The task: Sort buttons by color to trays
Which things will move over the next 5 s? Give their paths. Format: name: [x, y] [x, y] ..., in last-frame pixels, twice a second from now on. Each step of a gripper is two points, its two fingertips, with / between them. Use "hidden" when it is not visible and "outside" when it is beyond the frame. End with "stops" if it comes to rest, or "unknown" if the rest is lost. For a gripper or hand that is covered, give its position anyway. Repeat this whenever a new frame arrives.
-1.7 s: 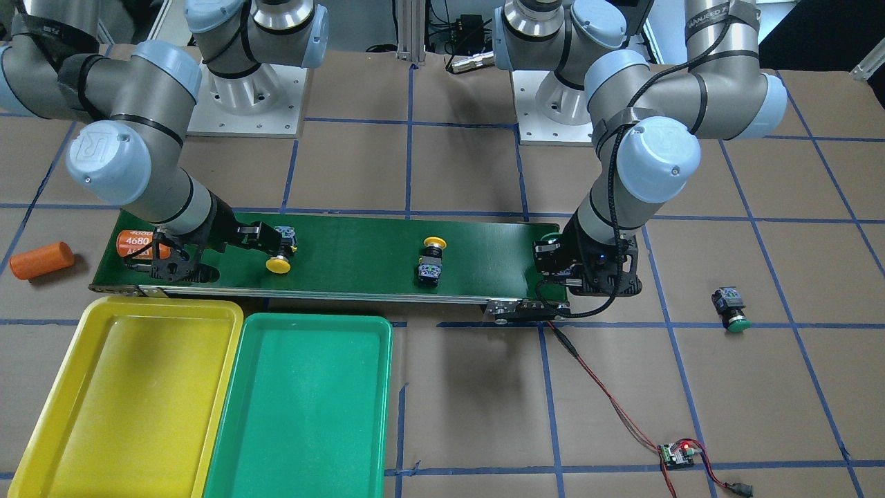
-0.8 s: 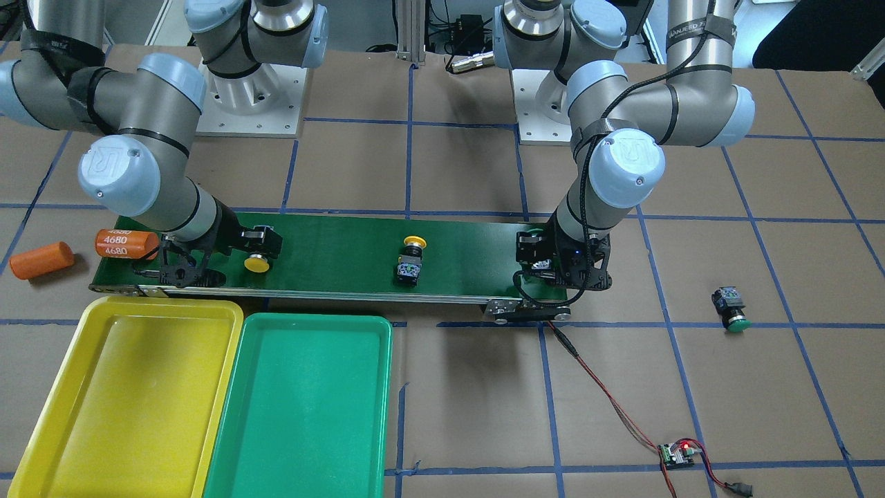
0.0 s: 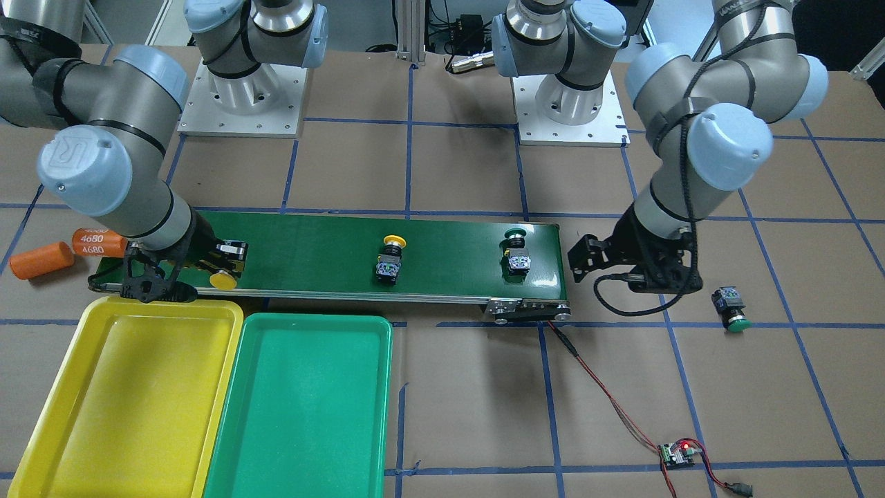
yellow push button: [225, 267] [175, 331] [140, 375] stops
yellow push button: [390, 259] [378, 259] [365, 258] [352, 257] [339, 257] [326, 257] [313, 256] [301, 255] [288, 255] [275, 255] [262, 255]
green push button: [516, 253] [503, 252] [491, 252] [479, 252] [467, 251] [454, 251] [443, 250] [431, 250] [418, 249] [406, 248] [394, 248]
green push button: [730, 308] [730, 308] [730, 308] [730, 308] [727, 310] [724, 312] [701, 313] [638, 298] [574, 282] [549, 275] [544, 273]
orange cylinder with white print: [102, 242] [72, 266] [50, 286] [47, 297] stops
plain orange cylinder: [42, 260] hidden hidden hidden hidden [14, 217] stops
robot's left gripper: [631, 281]/[581, 280] [723, 285]/[676, 288] [740, 297]/[698, 302] [749, 303]/[705, 310] [740, 308]/[704, 313] [730, 315]/[710, 317] [708, 319]/[686, 321] [620, 303]/[598, 306] [570, 281]/[548, 281] [562, 276]/[541, 276] [564, 271]/[537, 271]
robot's right gripper: [237, 276]/[218, 275] [162, 359]/[142, 356] [148, 366]/[106, 359] [182, 309]/[129, 303] [225, 261]/[178, 258] [244, 247]/[199, 246] [246, 253]/[201, 252] stops

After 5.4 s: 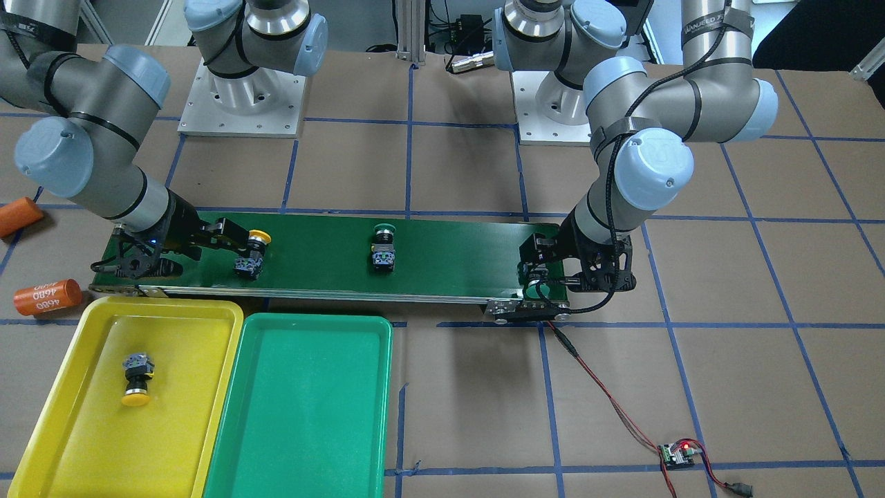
yellow push button: [252, 255] [240, 255] [225, 255] [205, 267] [171, 320] [168, 356] [182, 368] stops
green push button: [383, 248] [371, 247] [360, 246] [349, 246] [336, 245] [324, 245] [313, 245] [301, 244] [289, 244] [277, 242] [266, 242]
green push button: [535, 274] [523, 274] [512, 273] [501, 272] [488, 271] [477, 271] [465, 271] [453, 270] [441, 270] [429, 270] [418, 270]
robot's left gripper: [580, 267]/[532, 268] [614, 245]/[559, 246] [654, 181]/[591, 183] [663, 162]/[599, 165] [663, 155]/[598, 158] [663, 154]/[598, 157] [662, 149]/[598, 153] [661, 147]/[597, 152] stops
robot's right gripper: [248, 253]/[203, 255] [248, 254]/[203, 255] [245, 258]/[209, 259] [217, 269]/[196, 269] [177, 338]/[153, 340] [178, 346]/[138, 347] [191, 299]/[138, 303] [229, 264]/[182, 267] [235, 259]/[189, 263] [241, 255]/[197, 258] [243, 253]/[199, 256]

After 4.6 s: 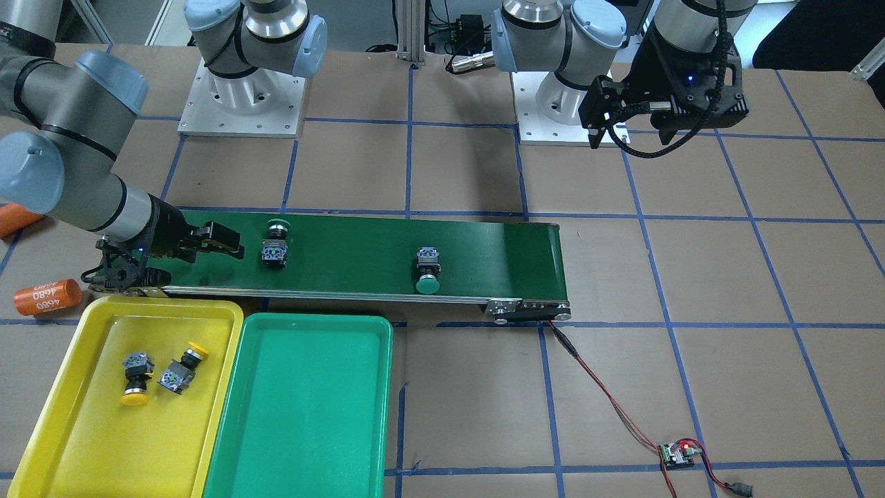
green push button: [275, 242] [263, 242] [251, 242] [239, 241] [227, 241] [215, 241] [203, 250] [207, 273] [244, 327] [278, 376] [278, 376]
green push button: [427, 270] [415, 270] [403, 269] [391, 269] [379, 268] [368, 268] [356, 268] [343, 267] [330, 267] [317, 267] [304, 266]
robot's right gripper: [242, 254]/[198, 258] [243, 253]/[199, 256] [244, 252]/[200, 255] [244, 251]/[200, 254] [239, 249]/[195, 251] [236, 247]/[198, 249] [219, 250]/[198, 250] [214, 293]/[191, 293] [253, 356]/[230, 356] [264, 361]/[217, 356] [228, 285]/[176, 281]

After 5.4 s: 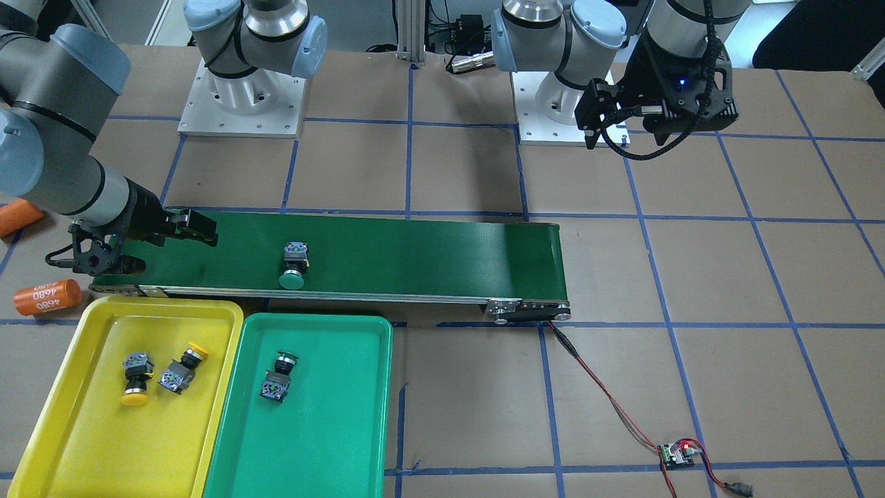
green push button: [293, 266] [280, 265] [268, 265] [256, 264] [244, 264] [232, 263] [220, 263] [208, 263] [193, 265] [169, 273] [202, 317]
robot's right gripper: [216, 242]/[167, 242] [226, 243]/[181, 246] [225, 254]/[181, 257] [223, 252]/[180, 256] [225, 251]/[182, 255] [225, 250]/[182, 254] [226, 249]/[183, 253] [227, 248]/[184, 252] [214, 247]/[183, 249] [181, 249]/[158, 249] [222, 298]/[197, 298]

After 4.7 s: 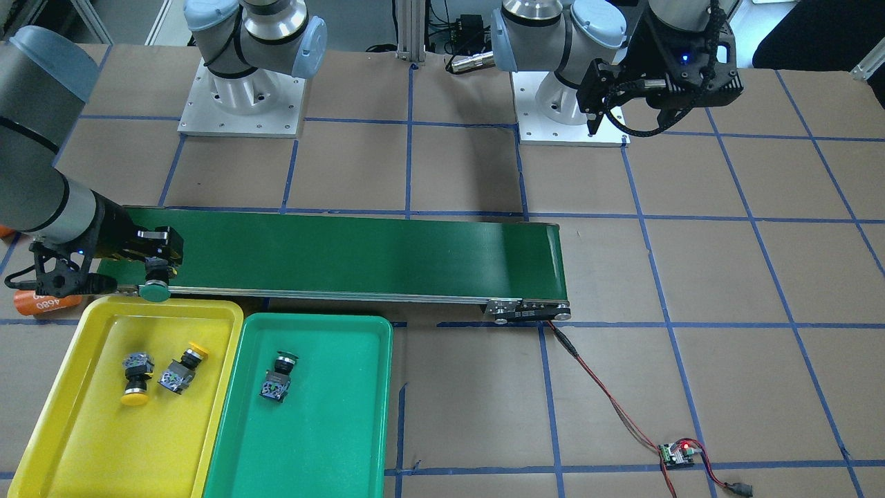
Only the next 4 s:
green push button: [158, 277] [241, 352] [283, 389] [297, 401] [310, 412] stops
robot's right gripper: [184, 261]/[159, 262] [271, 334]/[245, 334] [315, 382]/[290, 378] [300, 362]/[243, 356] [244, 236]/[177, 234] [242, 177]/[170, 175] stops

